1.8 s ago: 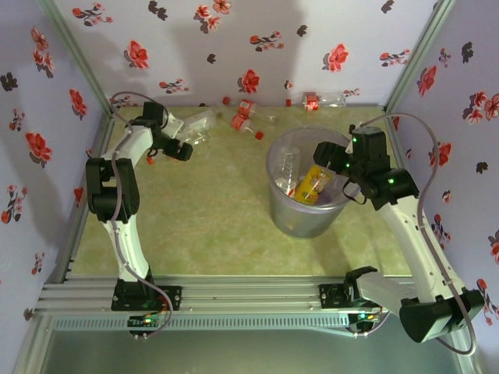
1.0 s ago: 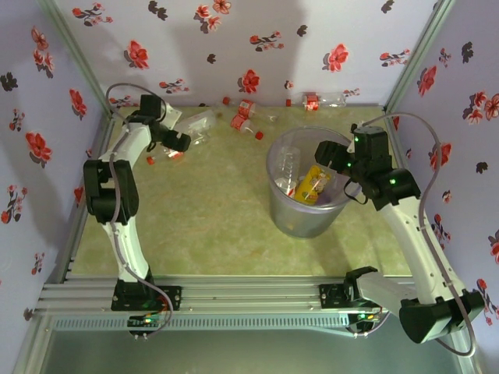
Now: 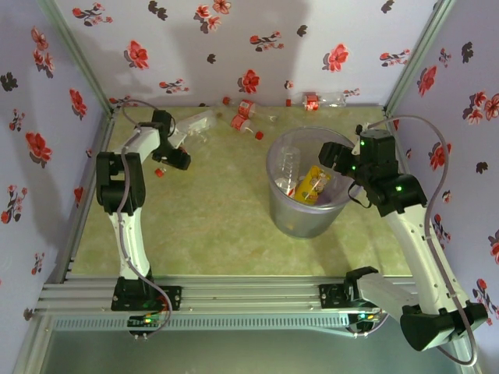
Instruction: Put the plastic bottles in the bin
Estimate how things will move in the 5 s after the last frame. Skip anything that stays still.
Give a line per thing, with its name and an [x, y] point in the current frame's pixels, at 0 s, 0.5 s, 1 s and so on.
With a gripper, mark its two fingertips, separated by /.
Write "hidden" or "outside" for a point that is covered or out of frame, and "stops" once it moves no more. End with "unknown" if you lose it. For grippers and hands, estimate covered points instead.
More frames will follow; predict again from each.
clear bottle with red label: [184, 150] [186, 149] [202, 140] [221, 129] [214, 134] [224, 139] [230, 133] [259, 114] [297, 140] [335, 165] [324, 182]
robot's left gripper: [168, 161]/[184, 166] [171, 161]/[184, 165] [186, 155]/[201, 159] [208, 146]/[224, 149] [205, 152]/[222, 153] [214, 156]/[230, 159] [211, 156]/[236, 161] [196, 159]/[223, 163] [196, 162]/[223, 164] stops
robot's right gripper: [327, 149]/[350, 157] [326, 150]/[349, 158] [317, 139]/[338, 147] [249, 119]/[271, 122] [224, 118]/[245, 121] [217, 117]/[235, 120] [222, 116]/[233, 118] [263, 76]/[275, 78] [342, 78]/[357, 80] [332, 144]/[345, 147] [321, 161]/[335, 166]

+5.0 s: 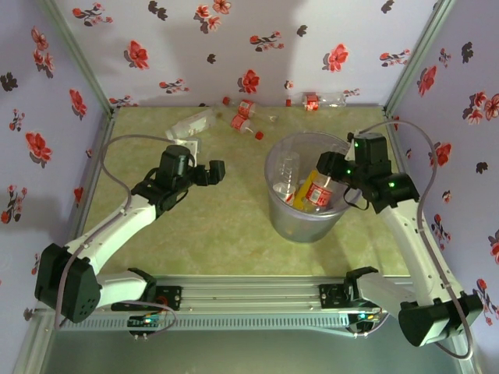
white-labelled plastic bottle: [192, 124] [192, 124] [192, 124] [192, 124] [192, 124] [194, 124] [196, 125] [195, 124] [189, 118] [189, 115] [213, 123]
robot's left gripper: [193, 163]/[220, 163] [193, 163]/[220, 163] [191, 162]/[218, 162] [178, 146]/[205, 146] [167, 115]/[190, 115] [170, 125]/[191, 126] [176, 132]/[192, 133] [184, 140]/[196, 142] [183, 143]/[194, 145] [177, 138]/[189, 137] [203, 143]/[214, 144]
robot's right gripper: [322, 161]/[335, 166] [329, 151]/[352, 156] [327, 158]/[340, 160] [323, 154]/[341, 158] [323, 141]/[345, 147] [323, 144]/[345, 150] [323, 145]/[345, 152] [324, 146]/[346, 153] [327, 148]/[350, 154] [326, 151]/[348, 156] [282, 133]/[305, 134]

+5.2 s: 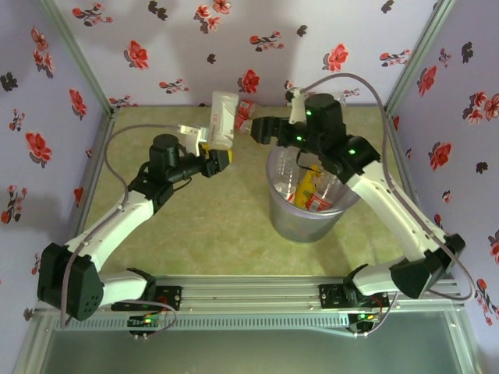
white-labelled plastic bottle: [222, 125] [239, 136] [241, 138] [259, 127] [300, 121] [322, 152] [313, 177] [309, 185] stops
clear cola bottle with red label: [236, 122] [236, 122] [236, 122] [236, 122] [236, 122] [236, 122] [236, 122] [236, 121] [237, 121] [234, 124] [228, 129]
robot's left gripper: [220, 148]/[230, 151] [236, 160]/[246, 165] [237, 161]/[247, 167] [228, 156]/[248, 169] [222, 156]/[244, 166] [214, 139]/[239, 137] [223, 132]/[246, 123] [218, 129]/[241, 122] [223, 124]/[245, 117] [213, 130]/[236, 125] [199, 135]/[224, 128]
robot's right gripper: [254, 125]/[279, 124] [232, 122]/[255, 122] [236, 117]/[251, 119] [246, 106]/[260, 108] [321, 83]/[335, 89] [324, 132]/[339, 137] [311, 161]/[324, 167] [306, 164]/[320, 168] stops

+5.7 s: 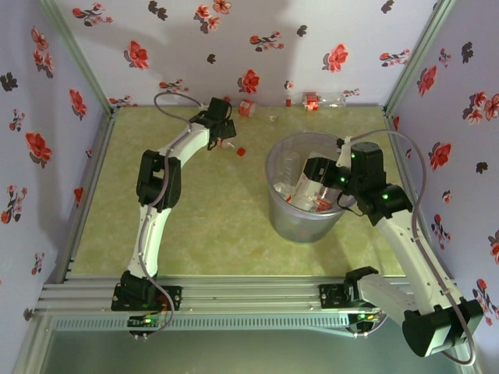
white-labelled plastic bottle: [309, 185] [303, 191] [299, 192] [300, 191] [301, 191] [301, 191] [301, 191] [301, 191] [301, 191] [299, 192] [295, 195]
clear cola bottle with red label: [221, 136] [210, 137] [204, 137] [198, 131] [203, 136] [213, 144] [221, 145] [230, 136] [258, 113] [288, 97] [292, 117]
robot's left gripper: [203, 136]/[226, 130] [200, 147]/[220, 142] [196, 149]/[211, 144] [192, 147]/[206, 143] [200, 143]/[215, 142] [208, 152]/[222, 156] [218, 154]/[231, 160] [221, 152]/[233, 158] [214, 152]/[234, 162] [226, 148]/[243, 155] [251, 151]/[264, 155]
robot's right gripper: [307, 165]/[320, 169] [310, 165]/[332, 169] [321, 158]/[345, 161] [321, 159]/[345, 163] [298, 140]/[320, 143] [233, 119]/[255, 119] [217, 114]/[233, 116] [222, 112]/[233, 113] [252, 71]/[263, 74] [315, 70]/[332, 68] [295, 112]/[310, 110]

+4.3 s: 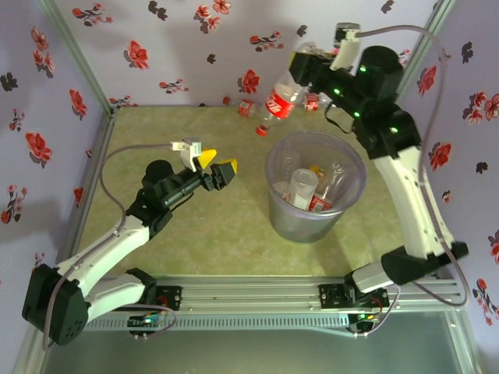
white-labelled plastic bottle: [301, 191] [297, 194] [293, 196] stops
clear cola bottle with red label: [286, 89] [290, 109] [295, 130] [305, 142] [325, 144] [328, 162] [322, 182] [318, 189] [318, 192] [316, 198] [313, 205]
robot's left gripper: [217, 151]/[236, 160] [242, 149]/[256, 154] [260, 154]/[271, 157] [261, 154]/[272, 157] [261, 154]/[272, 157] [261, 154]/[272, 157] [262, 153]/[273, 157] [264, 151]/[275, 154] [267, 150]/[279, 153] stops
robot's right gripper: [293, 55]/[308, 56] [306, 98]/[322, 95] [291, 116]/[306, 114] [304, 108]/[320, 106] [328, 108]/[346, 107] [323, 131]/[341, 130] [314, 156]/[329, 157] [309, 153]/[332, 154] [316, 155]/[330, 155] [317, 150]/[336, 150] [331, 142]/[353, 143]

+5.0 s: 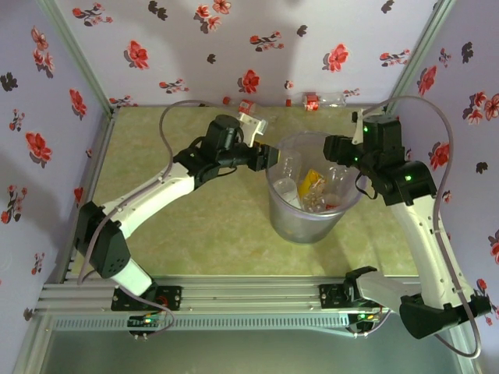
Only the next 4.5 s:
clear bottle with red label: [332, 193] [329, 198] [327, 201] [327, 201] [323, 201] [314, 203] [256, 179] [219, 163] [214, 159] [214, 159]
white-labelled plastic bottle: [289, 197] [283, 198] [279, 199] [279, 199] [275, 199] [264, 199] [214, 187] [181, 179] [175, 176] [175, 176]
clear cola bottle with red label: [313, 205] [307, 207] [302, 209] [302, 208] [297, 208] [286, 210] [234, 190] [202, 177] [197, 173] [197, 173]
translucent plastic bin: [312, 185] [309, 189] [306, 192] [306, 192] [302, 192] [292, 192] [234, 176] [197, 165] [192, 161] [192, 161]
yellow bottle: [310, 190] [306, 193] [304, 196] [304, 196] [301, 196] [292, 197] [237, 179] [202, 167] [197, 164] [197, 164]
clear ribbed water bottle: [286, 178] [286, 180] [285, 182] [285, 182] [282, 181] [273, 179] [215, 169] [178, 162] [172, 158] [172, 158]
robot's left gripper: [270, 148]/[280, 153] [273, 148]/[277, 150] [265, 142]/[265, 143] [249, 135]/[269, 141] [262, 156]/[272, 160] [256, 154]/[258, 154] [182, 146]/[184, 146] [146, 149]/[148, 148] [145, 145]/[146, 145] [145, 145]/[146, 144]
robot's right gripper: [331, 141]/[353, 143] [333, 141]/[356, 143] [330, 135]/[353, 138] [331, 132]/[354, 136] [334, 132]/[356, 136] [332, 128]/[354, 133] [315, 119]/[335, 123] [287, 102]/[305, 106] [268, 102]/[287, 105] [258, 115]/[276, 116]

